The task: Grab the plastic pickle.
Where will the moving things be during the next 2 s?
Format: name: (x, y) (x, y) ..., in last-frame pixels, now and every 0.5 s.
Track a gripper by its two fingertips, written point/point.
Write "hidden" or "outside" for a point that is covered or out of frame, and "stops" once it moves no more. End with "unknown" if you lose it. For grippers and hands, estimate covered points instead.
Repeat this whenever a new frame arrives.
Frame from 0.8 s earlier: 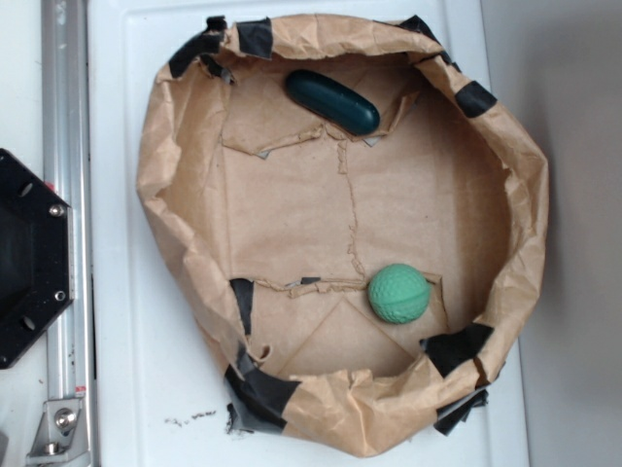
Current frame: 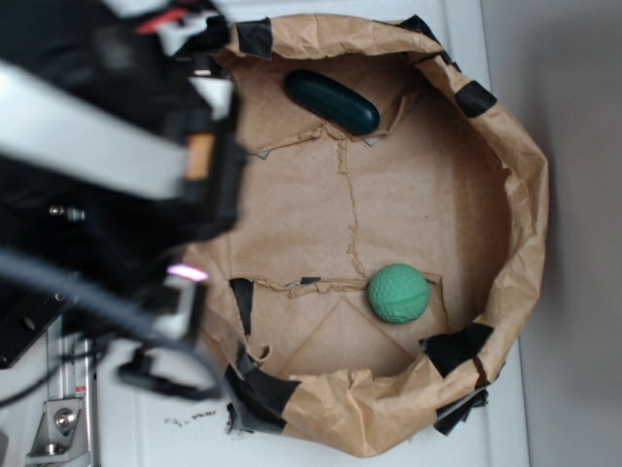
black robot gripper: (160, 161)/(219, 175) (304, 135)/(367, 161) (296, 105)/(358, 134) (299, 99)/(358, 128) (302, 92)/(358, 121)

